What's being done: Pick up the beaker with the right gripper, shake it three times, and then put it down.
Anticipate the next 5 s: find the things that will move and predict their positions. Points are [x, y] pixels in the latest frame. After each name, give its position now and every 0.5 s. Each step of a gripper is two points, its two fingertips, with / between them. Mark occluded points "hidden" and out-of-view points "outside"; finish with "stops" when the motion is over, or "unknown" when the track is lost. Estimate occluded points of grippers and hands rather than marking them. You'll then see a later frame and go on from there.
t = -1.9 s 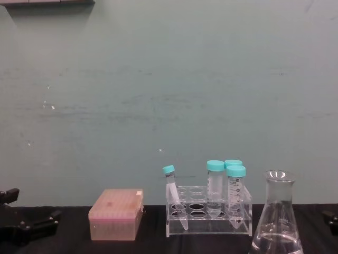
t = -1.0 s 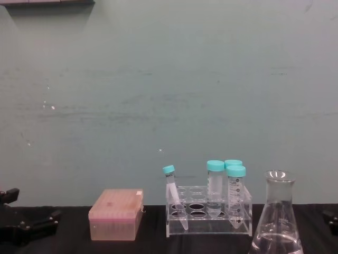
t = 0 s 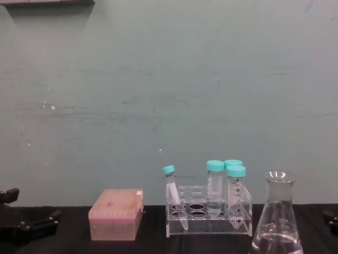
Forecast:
robot's right gripper: [325, 225]/outside [325, 225]/outside [325, 225]/outside [325, 225]/outside [325, 225]/outside [325, 225]/outside outside [325, 127]/outside [299, 164]/[326, 152] [289, 199]/[317, 187] [270, 205]/[303, 193]

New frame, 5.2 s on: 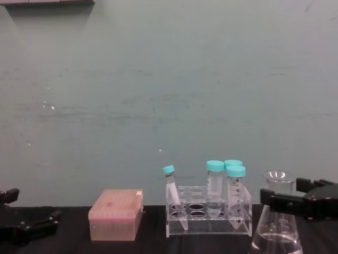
clear glass conical flask with liquid: [278, 224] [278, 224] [278, 224] [278, 224] [278, 224] [278, 224] [279, 224] [270, 205] [260, 186] [249, 166] [261, 162]
robot's right gripper: [262, 206]/[296, 193] [250, 199]/[287, 187] [246, 205]/[283, 194] [247, 207]/[285, 200] [245, 208]/[282, 201] [249, 207]/[277, 201] [255, 206]/[272, 202] [259, 192]/[276, 189] [254, 144]/[271, 143] [247, 126]/[258, 142] [254, 135]/[265, 152]

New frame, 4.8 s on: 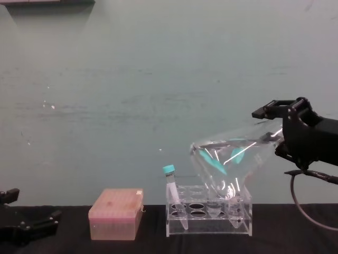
clear glass conical flask with liquid: [242, 152] [290, 176] [312, 166] [307, 163] [296, 178] [294, 184] [295, 187] [289, 189] [262, 172] [281, 165] [313, 162]
robot's right gripper: [255, 122]/[261, 142] [267, 147]/[284, 146] [280, 160]/[291, 141] [276, 149]/[289, 133] [267, 153]/[283, 148] [269, 161]/[286, 157] [269, 161]/[286, 156] [269, 160]/[286, 157] [261, 130]/[271, 147] [264, 139]/[276, 152] [285, 148]/[299, 134]

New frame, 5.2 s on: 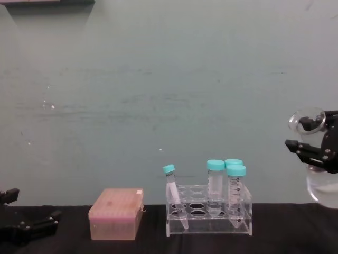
clear glass conical flask with liquid: [326, 161] [318, 169] [298, 185] [300, 187] [300, 187] [297, 184] [265, 163] [276, 179] [310, 171] [308, 170] [297, 179]
robot's right gripper: [290, 153]/[302, 134] [286, 150]/[299, 136] [272, 159]/[288, 155] [276, 159]/[293, 155] [275, 159]/[291, 155] [273, 157]/[290, 153] [271, 122]/[280, 139] [271, 136]/[284, 149] [280, 161]/[291, 142] [277, 159]/[289, 142] [269, 153]/[285, 148]

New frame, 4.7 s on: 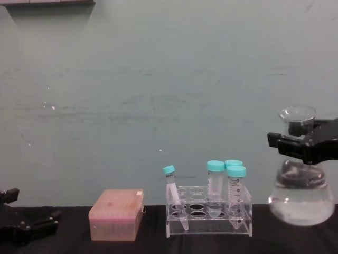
clear glass conical flask with liquid: [301, 170] [295, 184] [296, 185] [295, 184] [295, 184] [296, 185] [299, 189] [301, 198] [298, 210] [292, 212] [289, 213]
robot's right gripper: [271, 147]/[286, 138] [270, 157]/[286, 152] [271, 157]/[287, 153] [270, 157]/[286, 152] [270, 157]/[286, 152] [270, 157]/[286, 152] [280, 165]/[295, 162] [279, 172]/[294, 169] [275, 187]/[290, 183] [269, 189]/[283, 185] [265, 190]/[280, 186]

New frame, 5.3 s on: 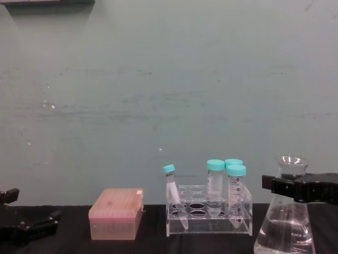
clear glass conical flask with liquid: [287, 214] [285, 216] [284, 218] [282, 220] [281, 221] [281, 221] [281, 222] stops
robot's right gripper: [265, 190]/[279, 187] [262, 193]/[277, 190] [261, 195]/[275, 191] [260, 197]/[274, 193] [259, 199]/[273, 195] [258, 198]/[273, 194] [255, 198]/[275, 193] [250, 200]/[282, 192] [252, 179]/[284, 171] [310, 139]/outside [336, 193]/outside

